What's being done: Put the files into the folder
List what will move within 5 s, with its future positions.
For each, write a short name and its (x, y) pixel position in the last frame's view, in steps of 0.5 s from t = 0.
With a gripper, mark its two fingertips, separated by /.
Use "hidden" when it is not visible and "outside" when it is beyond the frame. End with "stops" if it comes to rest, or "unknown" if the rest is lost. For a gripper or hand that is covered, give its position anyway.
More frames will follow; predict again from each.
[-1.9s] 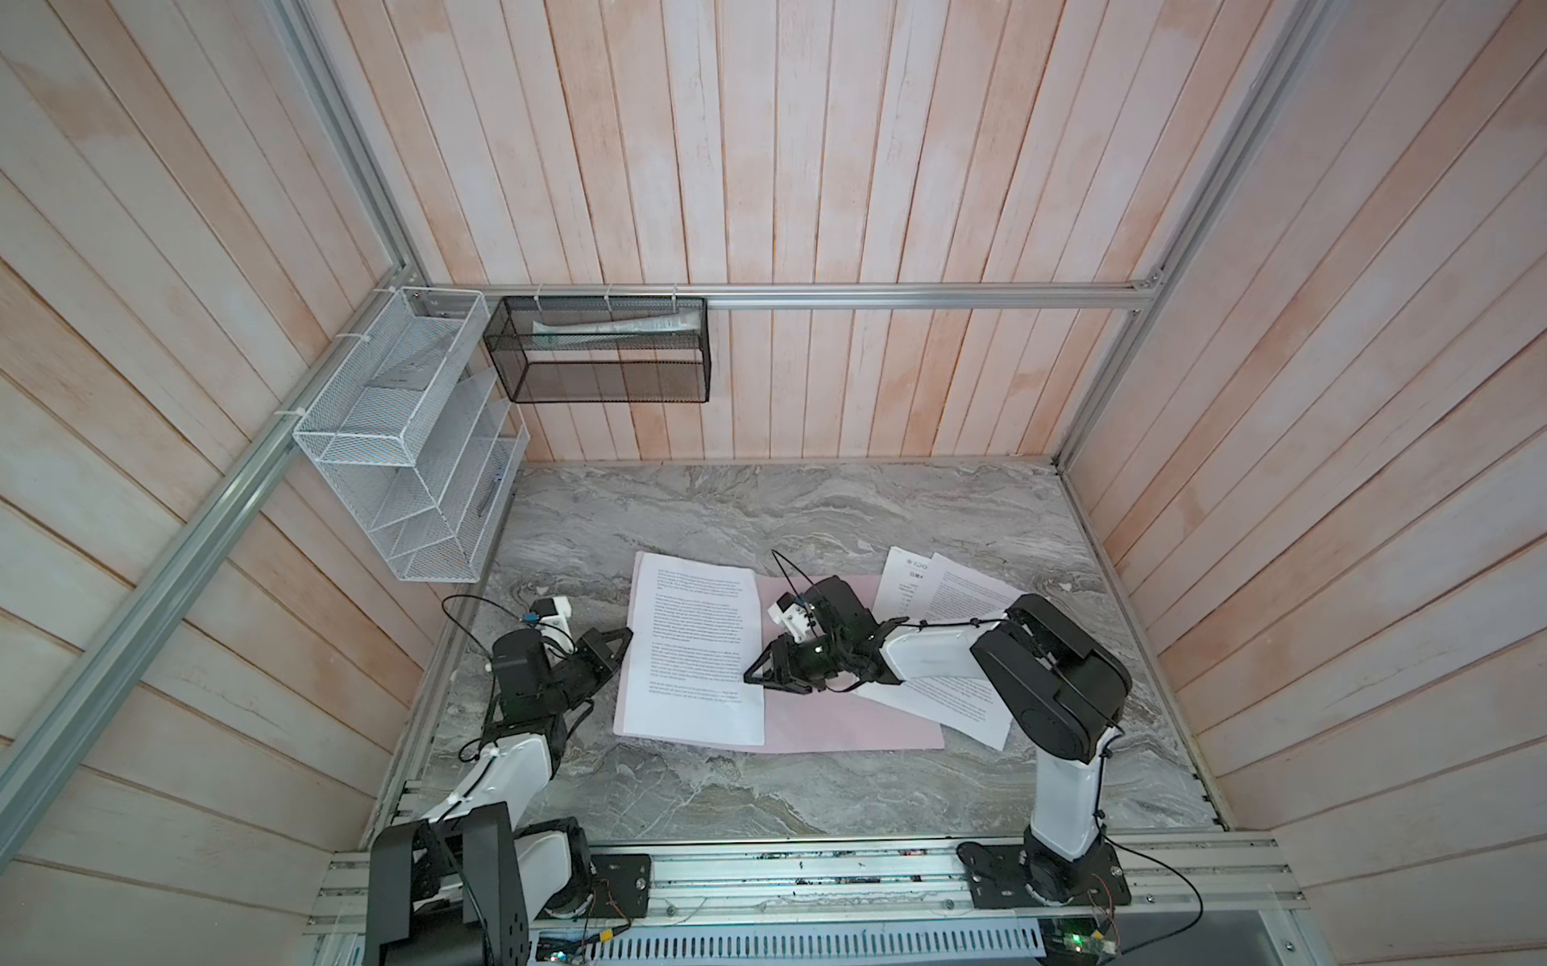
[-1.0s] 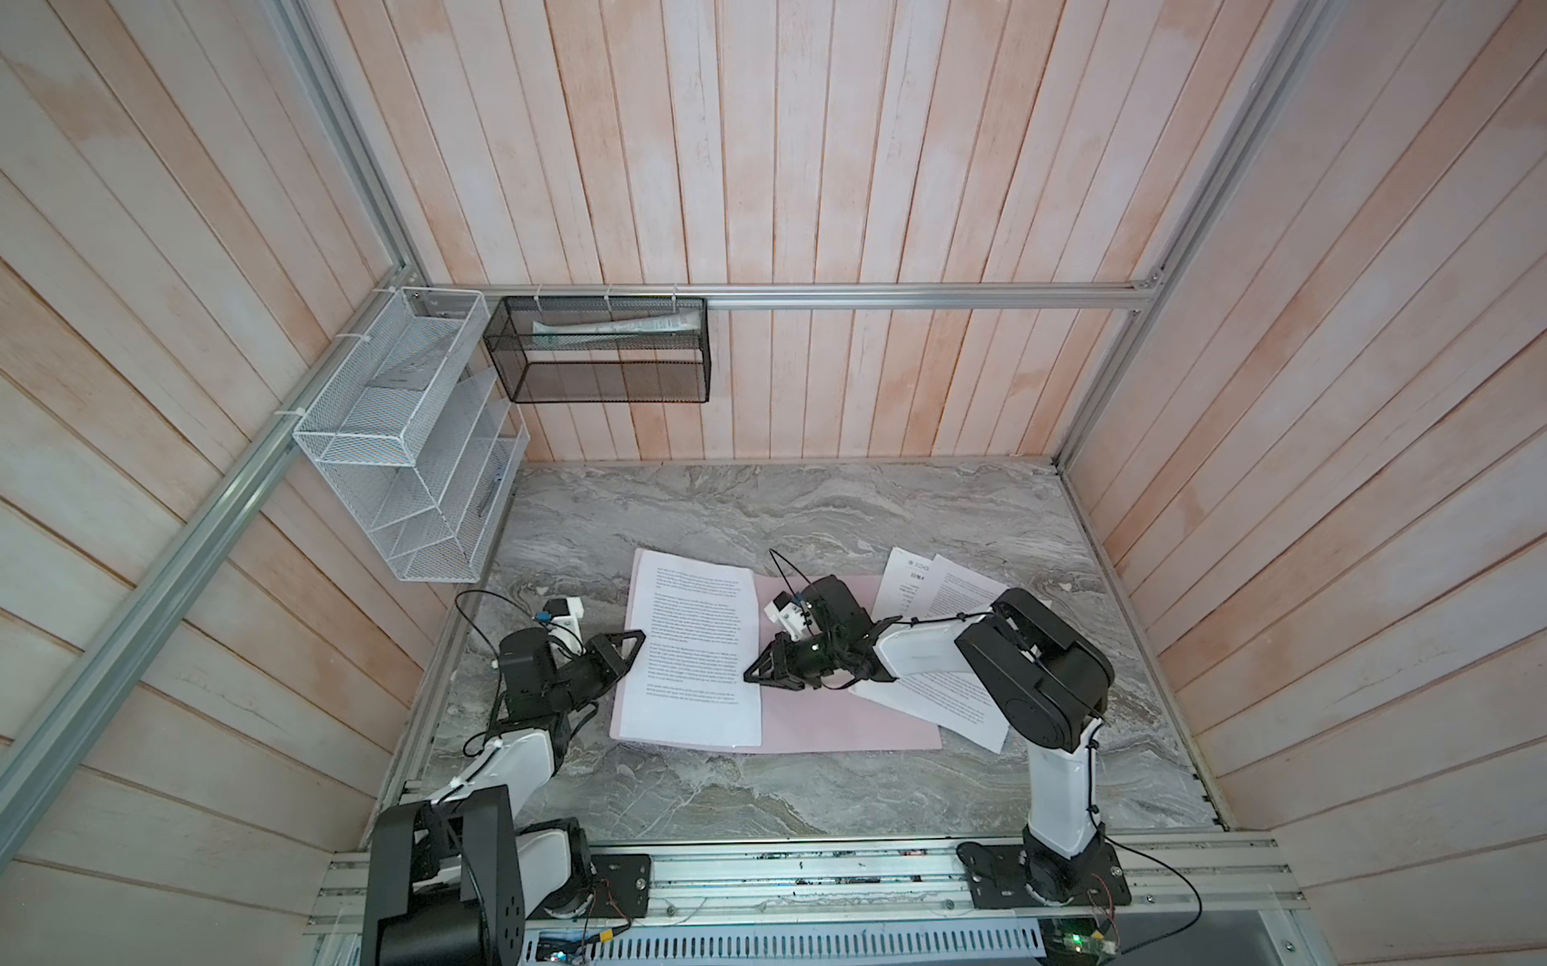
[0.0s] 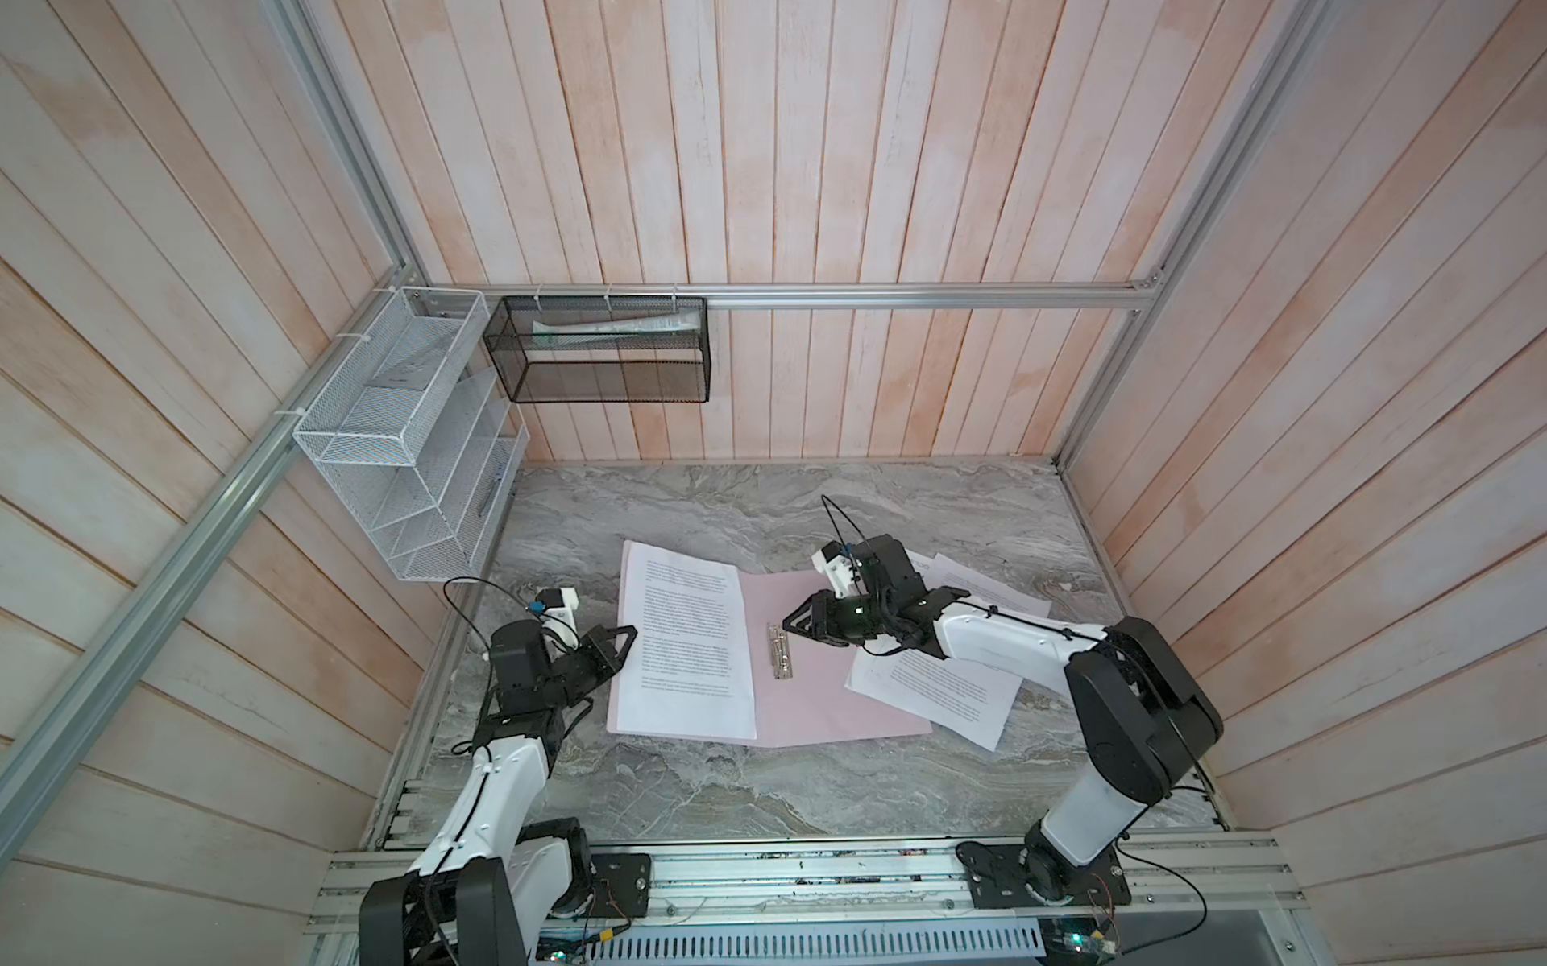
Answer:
robot's right gripper: (783, 625)/(794, 628) (802, 643)/(804, 643) (786, 672)/(791, 673) (784, 679)/(787, 680) (783, 679)/(783, 679) (789, 678)/(789, 678) (790, 670)/(791, 670) (772, 648)/(784, 654) (802, 660)/(802, 660) (772, 649)/(772, 649) (786, 572)/(786, 572)

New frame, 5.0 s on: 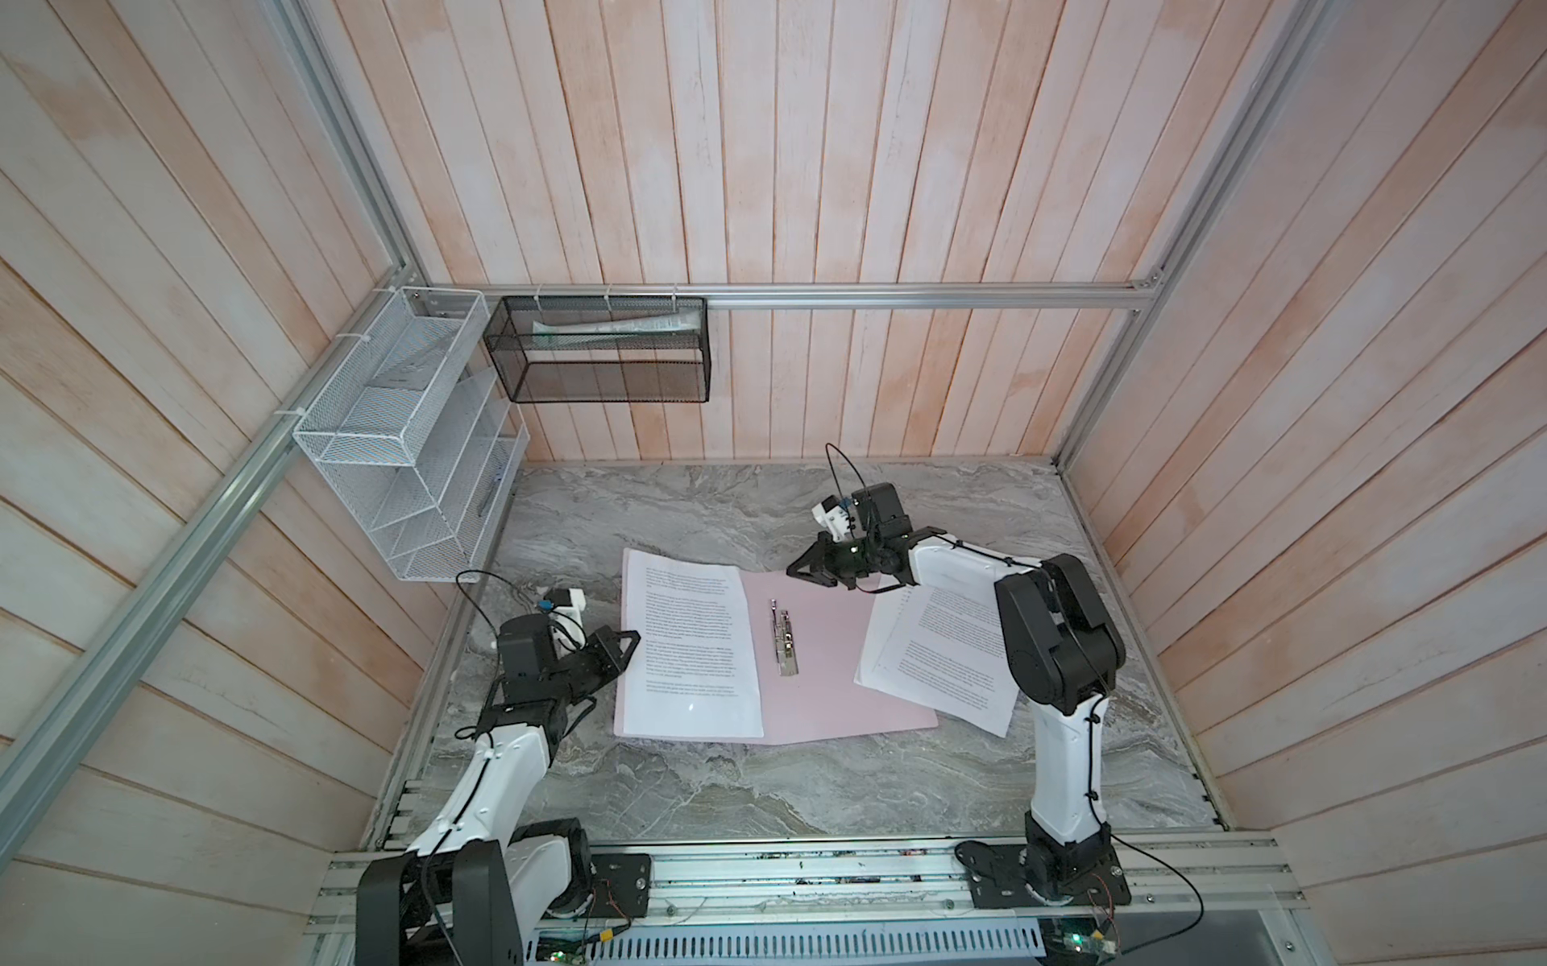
pink folder with metal clip: (769, 650) (740, 601) (746, 615) (752, 625) stops
white sheet with dense paragraphs: (960, 638) (960, 638) (960, 638) (960, 638) (960, 638) (957, 636) (955, 634) (929, 608) (888, 574) (844, 575) (811, 600)
robot's left gripper: (637, 636)/(637, 636) (620, 580)/(620, 580) (636, 590)/(636, 590) stops
robot's right gripper: (786, 572)/(786, 572) (820, 604)/(821, 604) (858, 598)/(861, 599) (1003, 605)/(1011, 613) (1031, 628)/(1043, 645) (1024, 623)/(1031, 636) (1018, 635)/(1018, 636) (1006, 598)/(1006, 598) (930, 525)/(930, 525) (875, 519)/(875, 519) (869, 556)/(869, 556)

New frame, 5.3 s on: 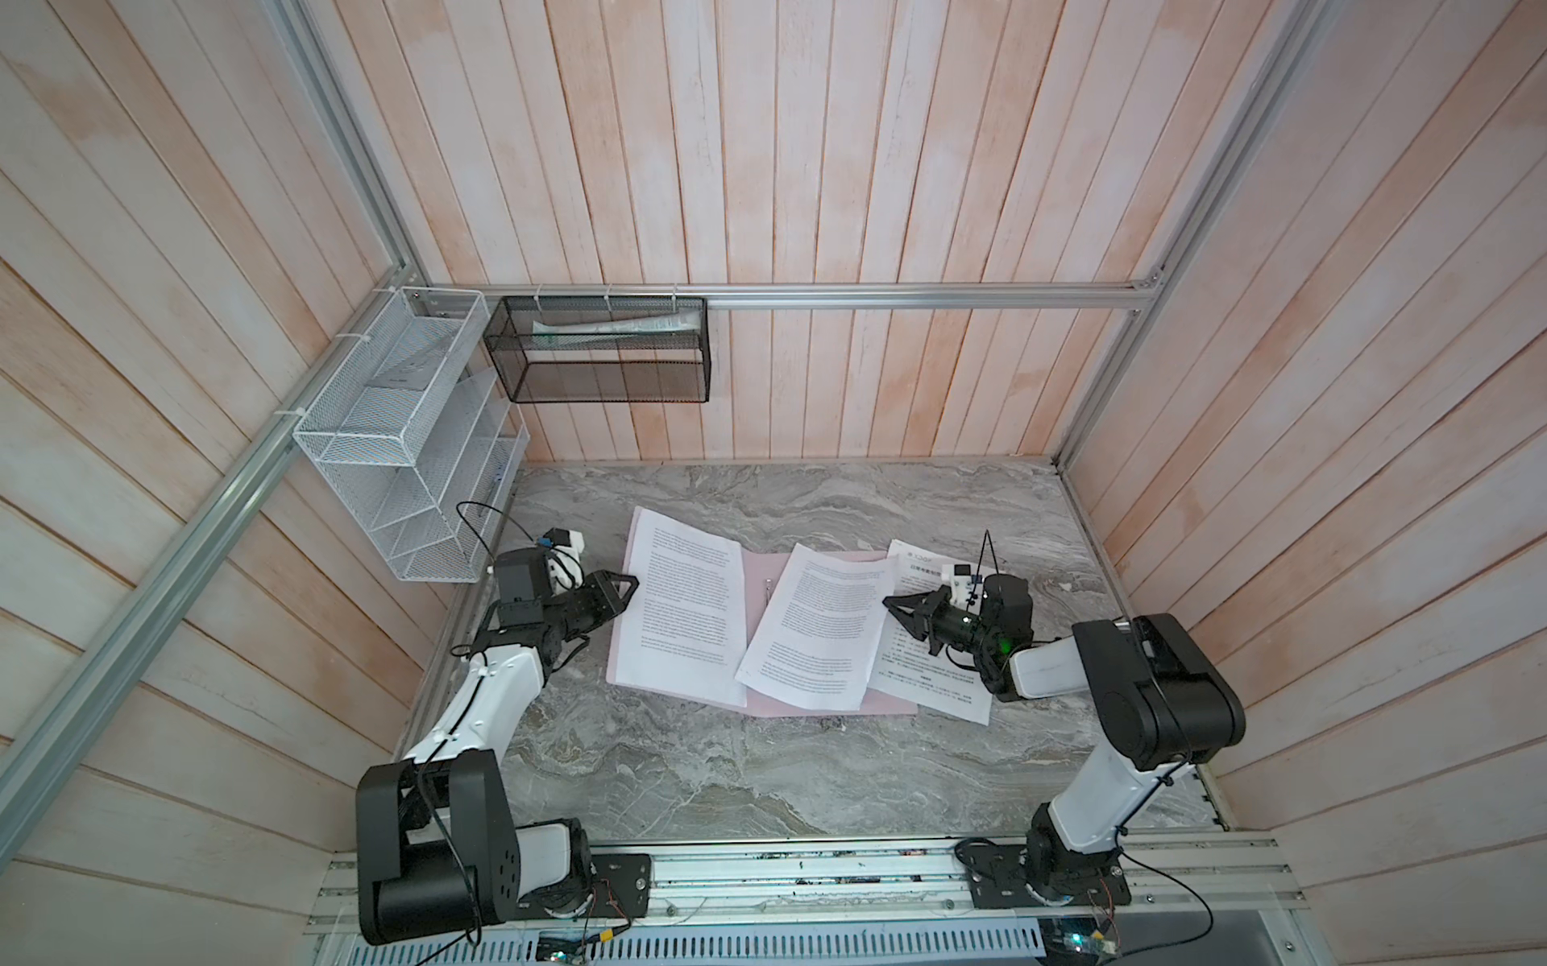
white sheet with dense paragraphs: (817, 628) (834, 638) (840, 642) (844, 644) (846, 638) (847, 630) stops
robot's right gripper: (885, 601)/(885, 601) (903, 613)/(903, 614) (911, 625)/(912, 625) (919, 629)/(919, 629) (912, 607)/(913, 607) (891, 598)/(891, 598) (889, 588)/(889, 588) (883, 590)/(884, 590) (879, 592)/(880, 592) stops

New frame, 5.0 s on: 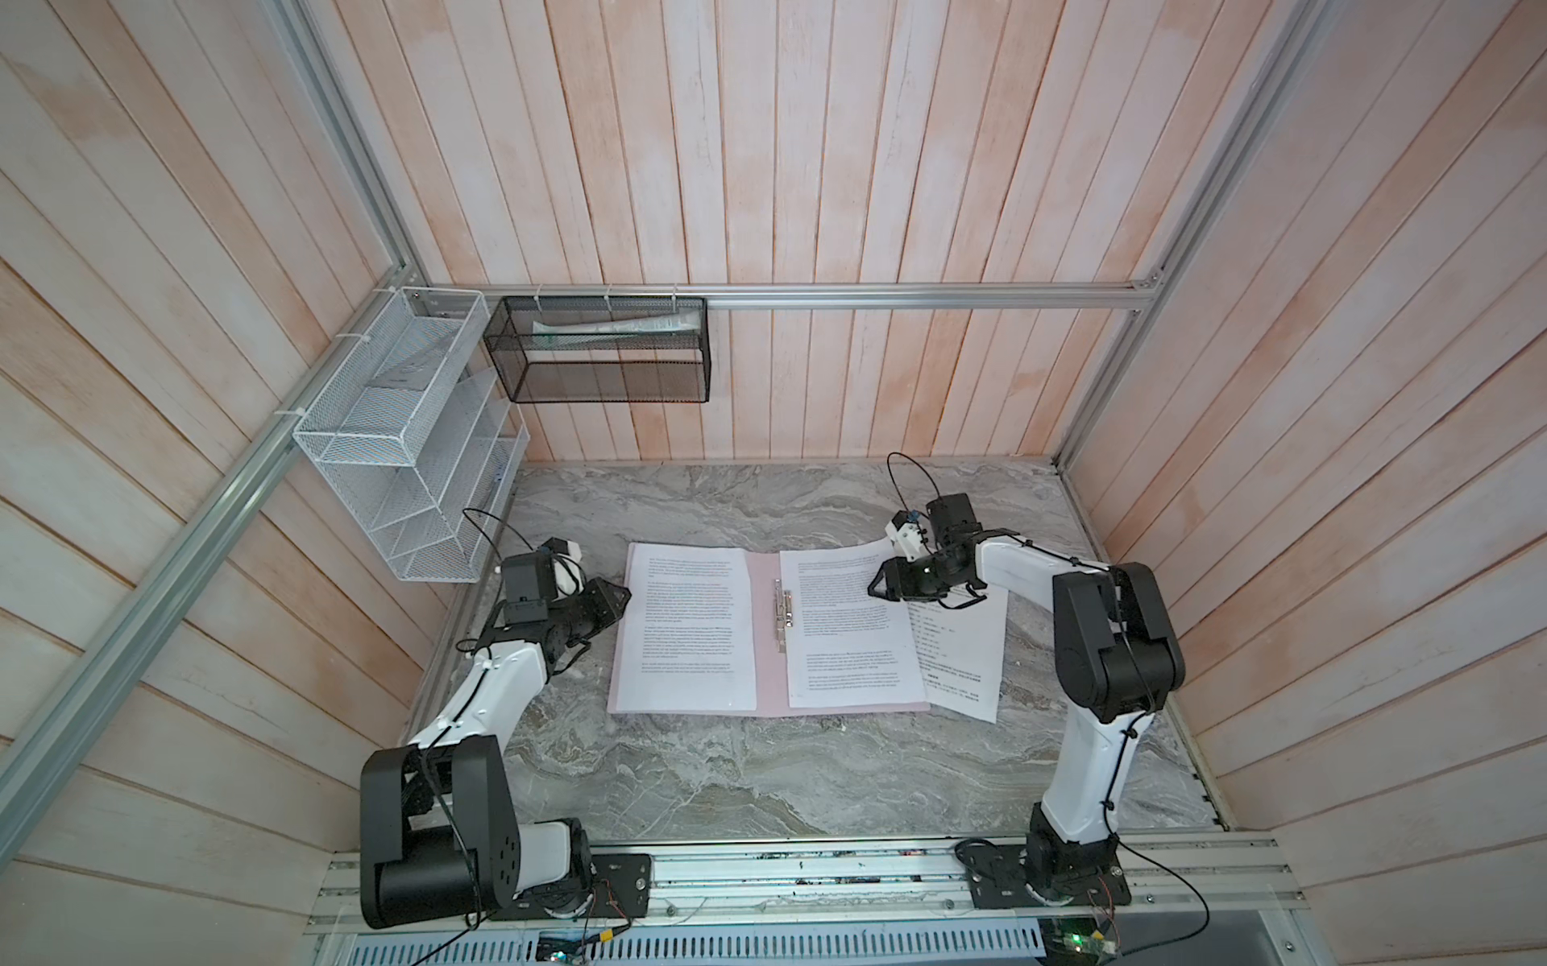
white sheet with bold title and list: (938, 628) (938, 628) (938, 628) (938, 628) (938, 628) (937, 627) (936, 626) (964, 617) (1005, 605) (1031, 580) (980, 547)
robot's left gripper: (618, 600)/(629, 593) (680, 589)/(697, 582) (785, 582)/(803, 579) (808, 605)/(826, 601) (815, 608)/(832, 605) (817, 616)/(832, 612) (818, 614)/(833, 611) (817, 613)/(832, 610) (816, 609)/(832, 606) (809, 599)/(824, 596) (773, 584)/(789, 582)
robot's right gripper: (870, 591)/(890, 591) (961, 548)/(994, 560) (1013, 610)/(1033, 637) (1005, 635)/(1020, 662) (995, 631)/(1005, 652) (979, 632)/(985, 647) (975, 643)/(975, 643) (995, 624)/(995, 624) (1042, 602)/(1042, 602) (1074, 553)/(1074, 553) (1012, 511)/(1012, 511)

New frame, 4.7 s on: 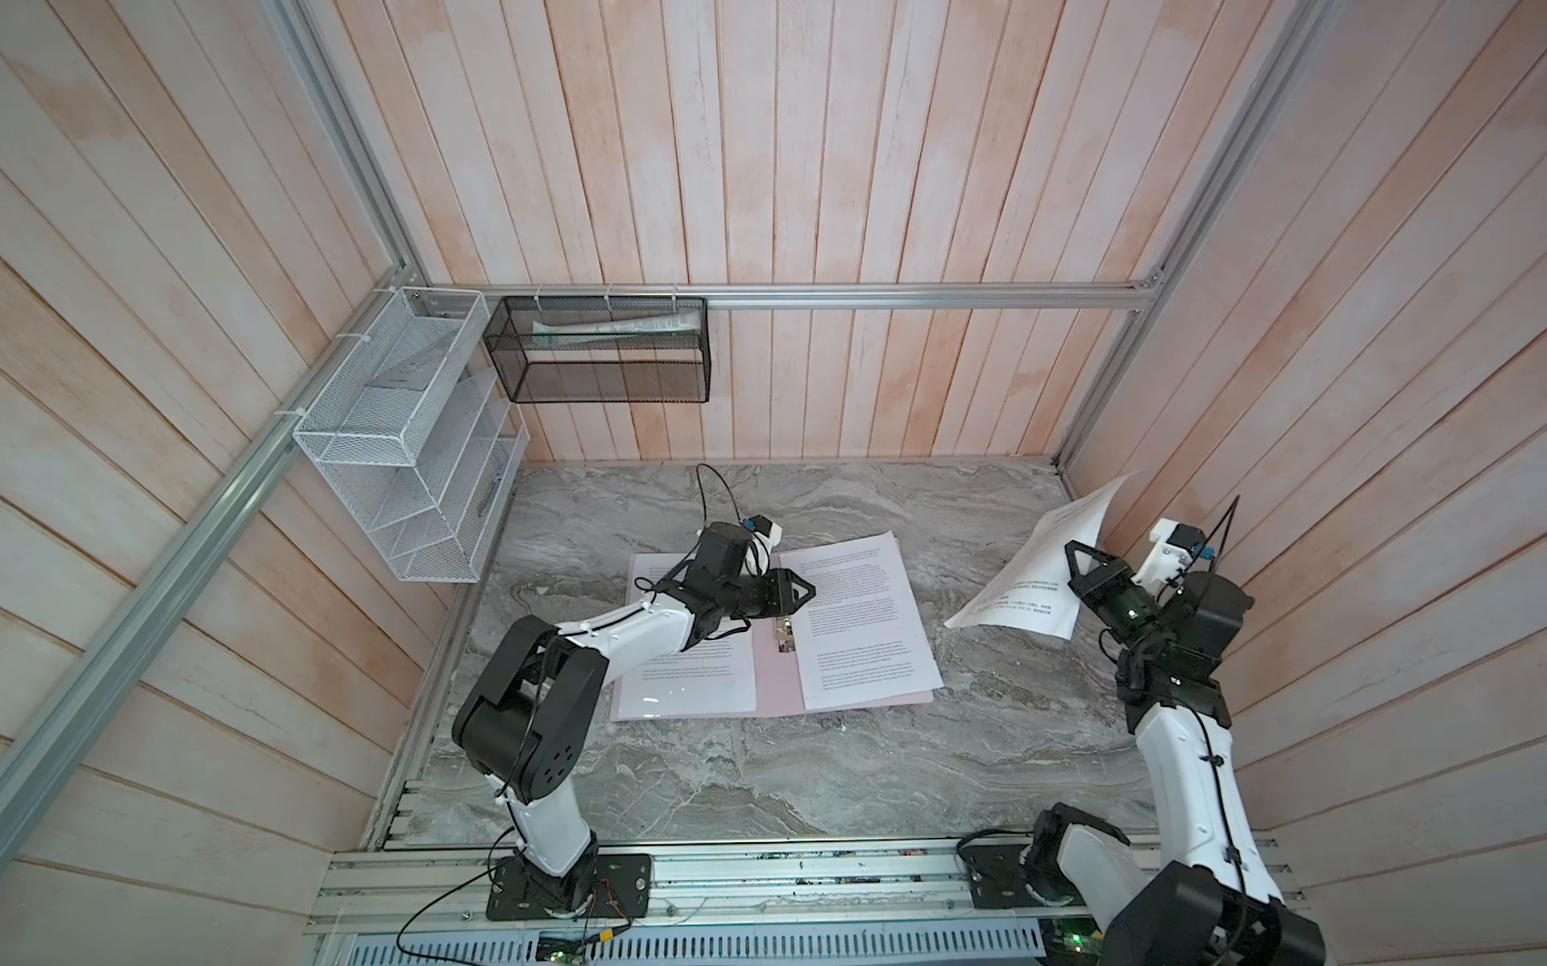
white sheet with bold title and list: (1039, 570) (950, 536) (897, 582) (870, 616) (860, 620) (853, 622) stops
robot's left gripper: (799, 594)/(814, 592) (762, 592)/(778, 590) (752, 606)/(768, 604) (748, 623)/(764, 621) (747, 626)/(763, 623) (744, 632)/(761, 629) stops
robot's right gripper: (1070, 544)/(1070, 544) (970, 508)/(970, 508) (926, 562)/(926, 562) (912, 604)/(913, 604) (901, 620)/(901, 620) (895, 613)/(895, 614) (887, 612)/(899, 618) (918, 615)/(939, 623) (923, 665)/(934, 670) (917, 671)/(925, 675) (913, 669)/(920, 673)

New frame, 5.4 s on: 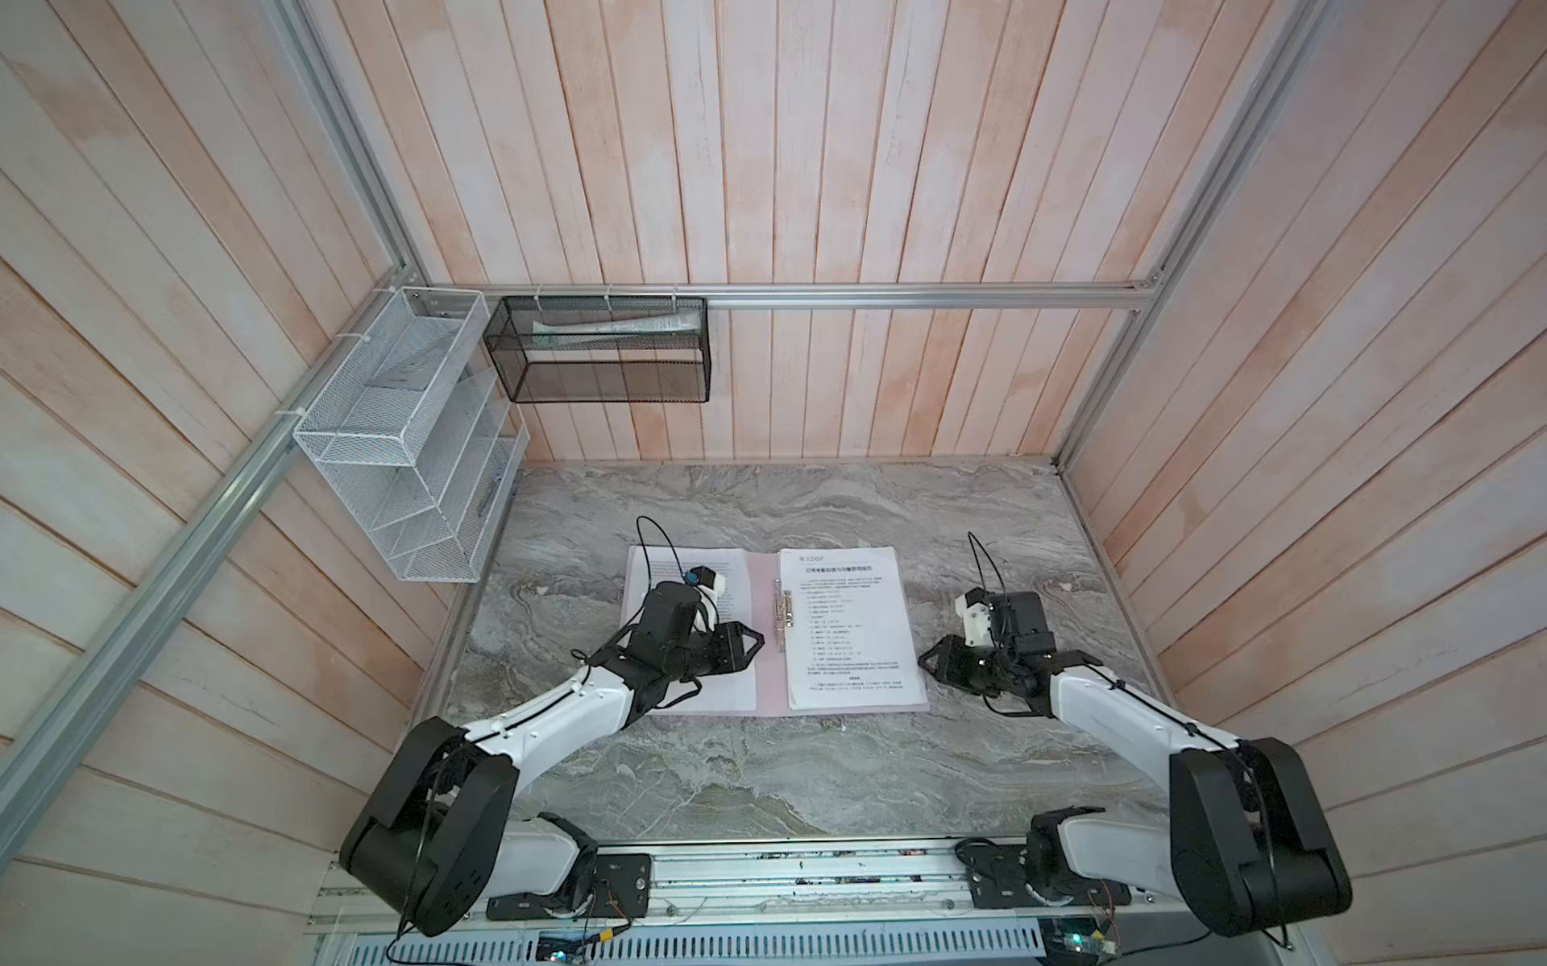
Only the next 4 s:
robot's left gripper: (744, 643)/(762, 640) (751, 625)/(773, 622) (770, 589)/(789, 586) (767, 586)/(784, 582) (774, 582)/(790, 578) (777, 586)/(791, 582) (782, 584)/(795, 580) (790, 587)/(803, 584) (789, 609)/(803, 607)
robot's right gripper: (921, 661)/(935, 666) (908, 604)/(923, 609) (892, 569)/(904, 574) (887, 571)/(899, 577) (885, 573)/(897, 578) (884, 575)/(895, 581) (883, 576)/(894, 581) (882, 577)/(893, 582) (868, 590)/(878, 595)

